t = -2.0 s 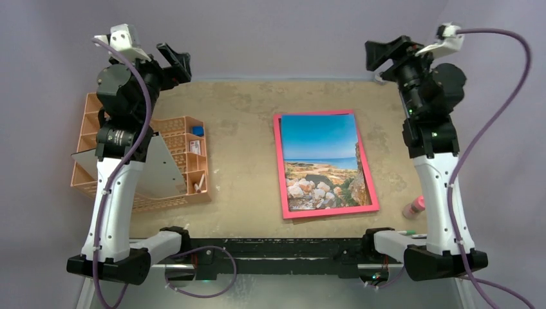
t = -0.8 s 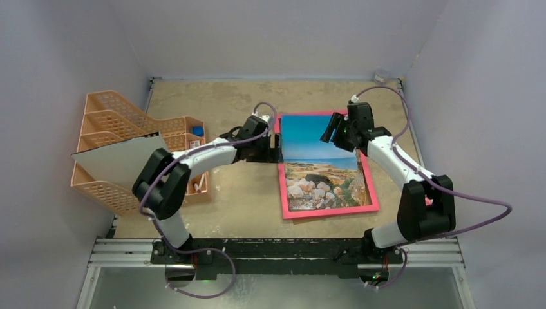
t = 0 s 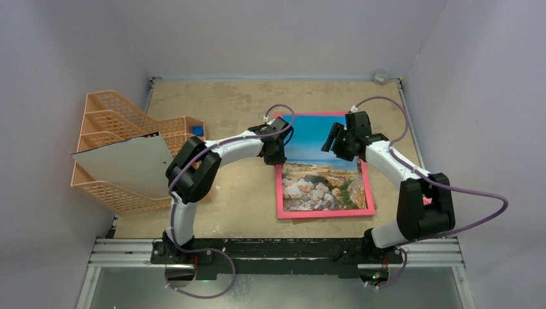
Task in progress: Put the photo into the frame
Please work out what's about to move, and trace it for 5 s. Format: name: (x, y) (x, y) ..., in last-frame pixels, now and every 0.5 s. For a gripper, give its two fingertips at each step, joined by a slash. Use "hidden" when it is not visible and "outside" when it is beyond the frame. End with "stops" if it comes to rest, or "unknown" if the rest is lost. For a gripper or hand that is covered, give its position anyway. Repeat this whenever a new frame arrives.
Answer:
pink wooden picture frame: (320, 163) (321, 155) (313, 126) (256, 113) (239, 104) (231, 94) (225, 80) (229, 87) (253, 88) (272, 82) (280, 80)
beach photo: (319, 162) (317, 164) (316, 166) (316, 166) (316, 166) (322, 164) (345, 159) stops
clear plastic sheet: (321, 162) (320, 164) (319, 165) (319, 165) (319, 165) (324, 163) (346, 159) stops
brown backing board: (322, 167) (322, 167) (322, 167) (322, 167) (322, 167) (324, 167) (344, 162) stops
robot's left gripper: (277, 163)/(282, 163) (277, 156)/(282, 155) (266, 133)/(271, 131) (218, 123)/(223, 121) (197, 114)/(203, 112) (189, 104)/(195, 103) (179, 91)/(185, 89) (179, 94)/(185, 93) (199, 90)/(205, 89) (222, 83)/(228, 82) (231, 80)/(236, 79)
robot's right gripper: (323, 149)/(336, 155) (323, 140)/(337, 147) (316, 115)/(330, 121) (281, 140)/(291, 140) (257, 179)/(265, 177) (266, 172)/(277, 171) (293, 160)/(305, 160) (287, 133)/(304, 133) (301, 86)/(320, 92) (313, 85)/(320, 87) (319, 79)/(319, 80)

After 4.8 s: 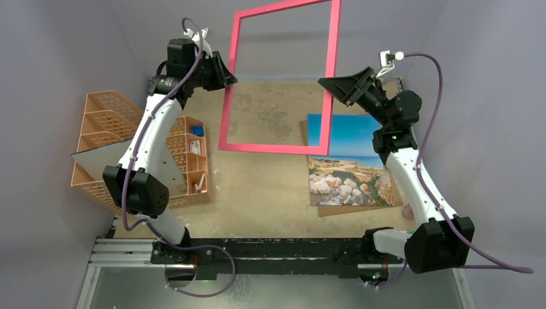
pink wooden picture frame: (278, 79) (283, 84) (312, 93) (344, 96) (312, 108) (289, 123) (275, 135) (268, 141) (269, 142) (269, 142) (261, 144)
robot's left gripper: (231, 80)/(236, 79) (221, 83)/(236, 79) (209, 95)/(230, 89) (210, 98)/(231, 92) (202, 100)/(224, 93) (181, 80)/(204, 69) (179, 78)/(203, 67) (187, 100)/(210, 91) (199, 119)/(220, 111) (225, 132)/(243, 125) (229, 134)/(248, 127)
robot's right gripper: (319, 80)/(321, 81) (319, 71)/(321, 72) (329, 64)/(333, 66) (354, 68)/(359, 69) (301, 85)/(307, 84) (258, 116)/(264, 115) (234, 145)/(239, 145) (222, 150)/(233, 151) (298, 115)/(313, 120) (303, 146)/(317, 148) (293, 149)/(304, 151)

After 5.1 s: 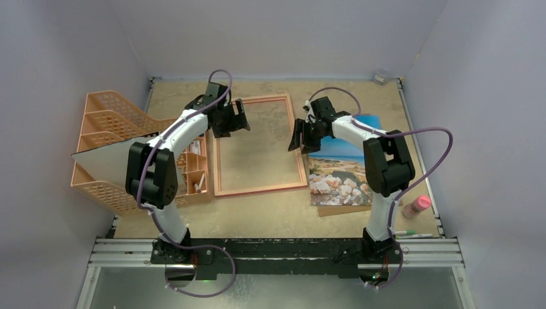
robot's left gripper: (231, 135)/(249, 128) (251, 127)/(269, 121) (290, 113)/(304, 108) (299, 120)/(314, 114) (299, 119)/(314, 114) (303, 118)/(315, 112) (307, 118)/(313, 114) (307, 120)/(308, 119) (304, 118)/(305, 117) (303, 117)/(311, 113) (303, 118)/(314, 114)
robot's right gripper: (289, 150)/(301, 152) (317, 126)/(331, 131) (336, 152)/(349, 157) (335, 160)/(347, 165) stops

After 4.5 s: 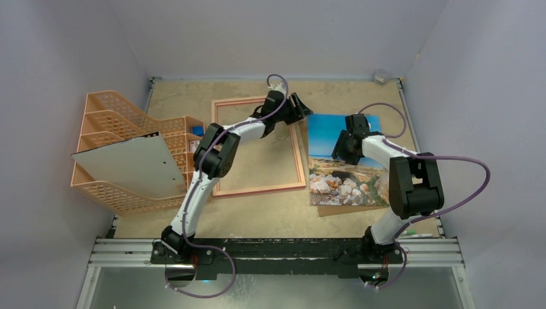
beach photo: (347, 158) (347, 158) (347, 158) (347, 157) (345, 152) (343, 139) (350, 154) (354, 166) stops
clear plastic sheet: (348, 158) (348, 158) (348, 158) (347, 157) (345, 151) (341, 135) (325, 118) (303, 98) (276, 85) (250, 86) (239, 90)
robot's left gripper: (303, 117)/(311, 113) (303, 118)/(315, 114) (307, 118)/(313, 113) (308, 119)/(309, 118) (308, 106)/(309, 106) (311, 79)/(312, 79) (303, 52)/(304, 52) (277, 30)/(278, 30) (255, 10)/(257, 10) (235, 1)/(236, 2) outside
robot's right gripper: (333, 158)/(344, 163) (333, 158)/(344, 163) (331, 155)/(341, 160) (330, 152)/(340, 156) (332, 152)/(346, 158) (340, 123)/(355, 131) (338, 100)/(354, 109) (324, 78)/(342, 85) (310, 69)/(323, 72) (302, 73)/(310, 67) (305, 83)/(302, 75)

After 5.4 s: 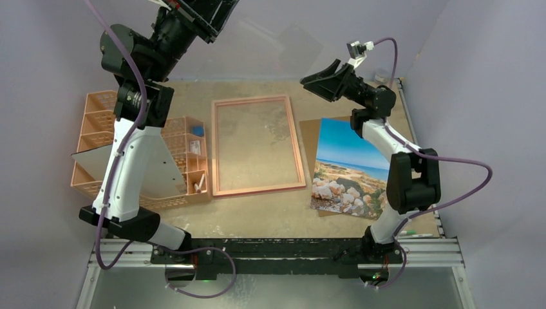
clear plastic sheet: (241, 92) (252, 107) (266, 124) (273, 147) (277, 160) (277, 162) (277, 162) (276, 162) (276, 156) (279, 118) (281, 81)
robot's left gripper: outside outside outside (239, 49)/(257, 47) (255, 132)/(272, 131) (257, 146)/(273, 146) (262, 147)/(274, 146) (268, 155)/(273, 153) (269, 146)/(270, 146) (267, 87)/(267, 87) (250, 29)/(250, 29)
robot's right gripper: (304, 85)/(300, 81) (300, 90)/(295, 80) (291, 96)/(291, 91) (302, 111)/(314, 116) (320, 158)/(336, 172) (328, 186)/(346, 201) (322, 193)/(340, 205) (315, 192)/(333, 202) (317, 179)/(337, 188) (320, 112)/(337, 125) (316, 74)/(325, 88)

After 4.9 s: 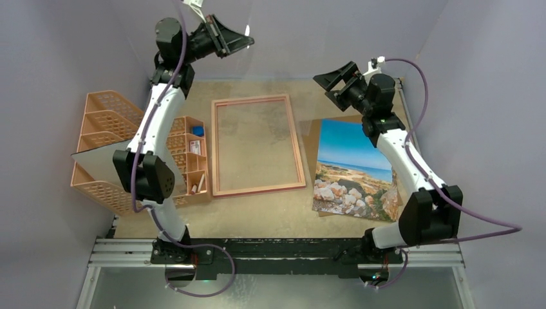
clear plastic sheet: (280, 85) (285, 65) (283, 57) (283, 52) (282, 72) (268, 111) (257, 134) (257, 142) (256, 145) (256, 146) (263, 147)
robot's left gripper: (252, 39)/(253, 39) (244, 13)/(244, 12) (235, 9)/(234, 8) (232, 15)/(232, 15) (217, 50)/(221, 38) (188, 104)/(202, 91) (197, 113)/(214, 102) (205, 124)/(222, 114) (205, 120)/(222, 112) (210, 137)/(228, 129) (217, 139)/(234, 130)
robot's right gripper: (315, 78)/(325, 92) (327, 56)/(329, 64) (330, 54)/(329, 57) (329, 46)/(329, 46) (323, 62)/(323, 62) (288, 100)/(288, 100) (273, 114)/(273, 114) (279, 120)/(279, 120) (280, 128)/(280, 128) (281, 131)/(281, 131) (287, 130)/(287, 130)

